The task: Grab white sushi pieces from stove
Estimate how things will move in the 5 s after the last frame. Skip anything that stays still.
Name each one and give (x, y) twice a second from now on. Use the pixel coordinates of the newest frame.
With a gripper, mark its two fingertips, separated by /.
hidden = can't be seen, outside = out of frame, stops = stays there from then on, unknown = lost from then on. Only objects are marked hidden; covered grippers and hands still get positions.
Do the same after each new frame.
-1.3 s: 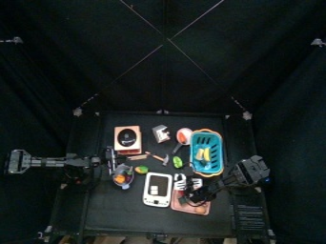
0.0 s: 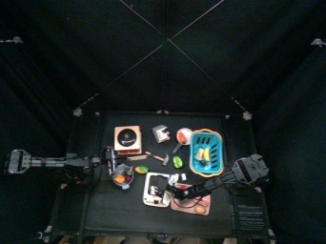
white sushi pieces: (154, 190) (154, 190) (154, 190) (154, 190) (154, 190) (153, 189) (153, 189) (153, 188) (154, 187) (155, 184) (156, 183)
robot's right gripper: (154, 193)/(158, 181) (154, 190)/(158, 179) (154, 191)/(158, 180) (154, 191)/(157, 180) (153, 191)/(157, 180) (153, 189)/(157, 179) (152, 189)/(156, 178) (153, 188)/(156, 180) (154, 186)/(157, 179) stops

